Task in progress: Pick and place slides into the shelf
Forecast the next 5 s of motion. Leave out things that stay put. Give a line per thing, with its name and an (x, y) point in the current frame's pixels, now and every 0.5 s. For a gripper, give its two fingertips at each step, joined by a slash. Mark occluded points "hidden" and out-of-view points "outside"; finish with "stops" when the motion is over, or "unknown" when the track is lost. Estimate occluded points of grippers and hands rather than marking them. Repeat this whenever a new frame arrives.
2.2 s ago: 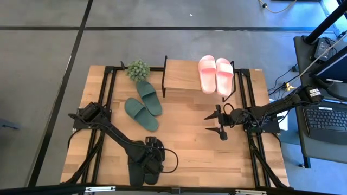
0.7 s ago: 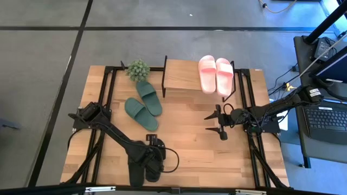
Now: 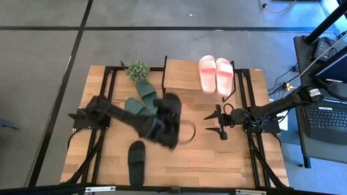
black slide: (170, 121) (182, 83) (188, 75) (190, 74) stops
robot's left gripper: (172, 105)/(172, 105) (184, 73)/(184, 73) (189, 65)/(189, 65) (189, 60)/(190, 60) (191, 64)/(191, 64) (190, 64)/(190, 64) (190, 64)/(190, 64) (191, 65)/(191, 65) (191, 65)/(192, 67) (192, 65)/(193, 70) (192, 66)/(194, 72)

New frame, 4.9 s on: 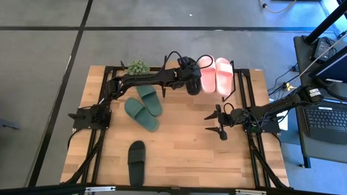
robot's left gripper: (192, 65)/(194, 72) (194, 67)/(196, 74) (185, 81)/(187, 89) (169, 123)/(168, 132) (153, 157)/(154, 166) (138, 158)/(141, 166) (137, 153)/(140, 160) (138, 153)/(140, 161) (138, 153)/(140, 160) (138, 149)/(141, 156) (136, 149)/(139, 156)

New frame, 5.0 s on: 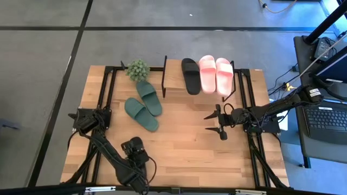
black slide: (137, 159) (137, 158) (137, 158) (140, 161) (151, 145) (174, 101) (175, 72) (175, 68) stops
robot's left gripper: (136, 149)/(139, 156) (134, 146)/(137, 152) (135, 147)/(137, 152) (135, 149)/(135, 149) (155, 142)/(155, 142) (171, 88)/(171, 88) (176, 58)/(176, 58) (176, 58)/(176, 58) (175, 59)/(175, 59) (174, 60)/(174, 60) (174, 63)/(174, 63)

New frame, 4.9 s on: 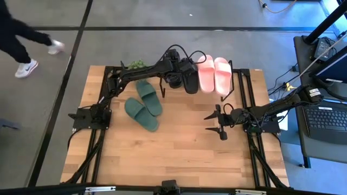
robot's left gripper: (174, 62)/(174, 62) (175, 63)/(175, 64) (175, 62)/(175, 64) (176, 63)/(176, 65) (176, 61)/(177, 67) (176, 61)/(177, 67) (177, 62)/(178, 69) (176, 62)/(177, 69) (178, 61)/(178, 68) (177, 66)/(177, 73) (174, 73)/(176, 81)

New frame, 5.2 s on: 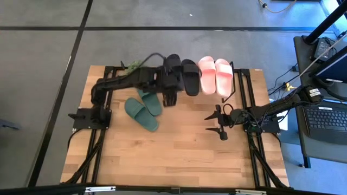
green slide: (141, 114) (141, 114) (141, 114) (141, 114) (141, 114) (141, 113) (144, 118) (149, 125) (157, 129) (175, 116) (176, 112)
robot's left gripper: (174, 82)/(175, 90) (158, 104)/(160, 112) (142, 110)/(146, 117) (138, 113)/(143, 118) (131, 109)/(136, 113) (132, 108)/(137, 112) (134, 109)/(134, 110) (133, 116)/(133, 116) (162, 116)/(162, 116) (174, 107)/(174, 107) (175, 102)/(175, 102)

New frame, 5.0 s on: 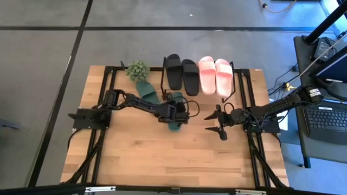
green slide: (176, 112) (176, 112) (176, 112) (175, 111) (175, 110) (175, 110) (175, 106) (176, 97) (176, 89) stops
robot's left gripper: (175, 102)/(175, 102) (175, 101)/(175, 103) (176, 103)/(177, 108) (168, 111)/(168, 117) (177, 145)/(174, 151) (176, 138)/(175, 144) (177, 124)/(176, 130) (177, 108)/(178, 114) (174, 116)/(174, 122) (160, 102)/(162, 109) (144, 95)/(147, 99)

